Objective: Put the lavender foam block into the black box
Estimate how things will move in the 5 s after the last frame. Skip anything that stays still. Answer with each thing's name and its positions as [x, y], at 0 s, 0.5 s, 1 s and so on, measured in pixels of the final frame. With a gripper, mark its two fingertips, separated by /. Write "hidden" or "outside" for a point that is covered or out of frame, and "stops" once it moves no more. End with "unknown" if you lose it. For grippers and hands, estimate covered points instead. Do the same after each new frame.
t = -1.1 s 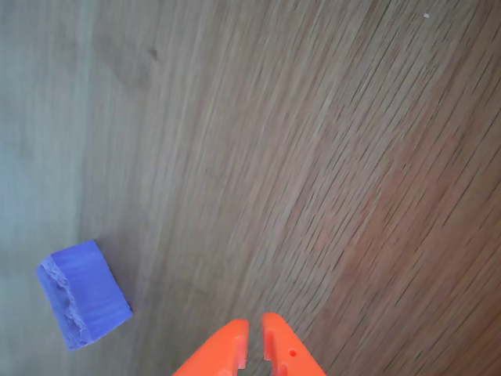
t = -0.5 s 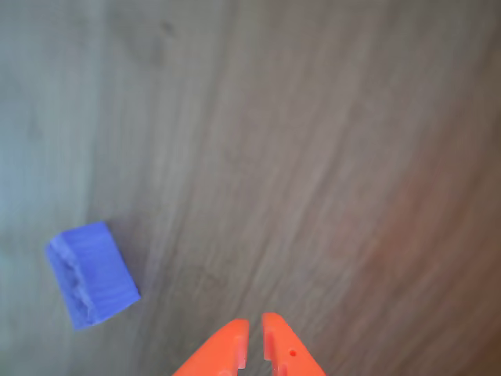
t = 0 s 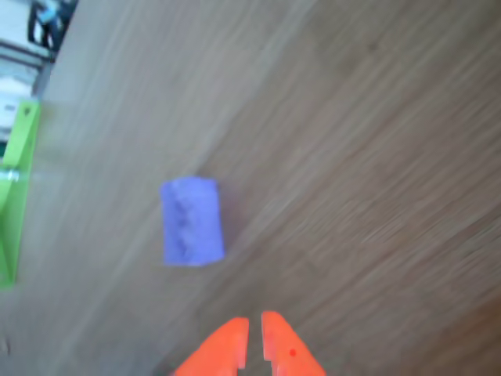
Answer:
lavender foam block: [192, 222] [210, 215] [228, 209] [217, 208] [187, 212] [157, 216] [161, 235] [189, 266] [217, 296] [217, 294] [217, 291]
orange gripper: [243, 318]/[268, 312] [180, 320]/[267, 314] [116, 323]/[267, 317] [79, 326]/[267, 318] [60, 331]/[267, 318] [41, 335]/[268, 317] [63, 335]/[268, 317] [113, 332]/[269, 317] [163, 329]/[269, 317] stops

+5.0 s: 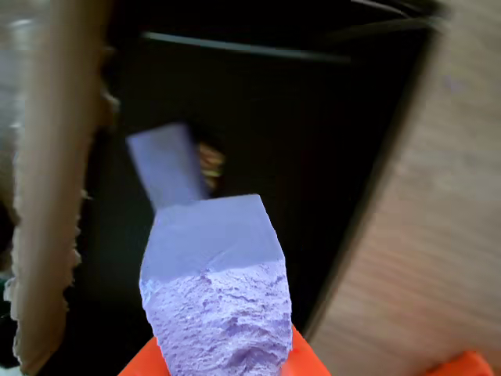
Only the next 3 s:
orange gripper: [163, 326]/[272, 312] [192, 324]/[270, 313] [221, 322]/[269, 313] [244, 320]/[268, 314] stops

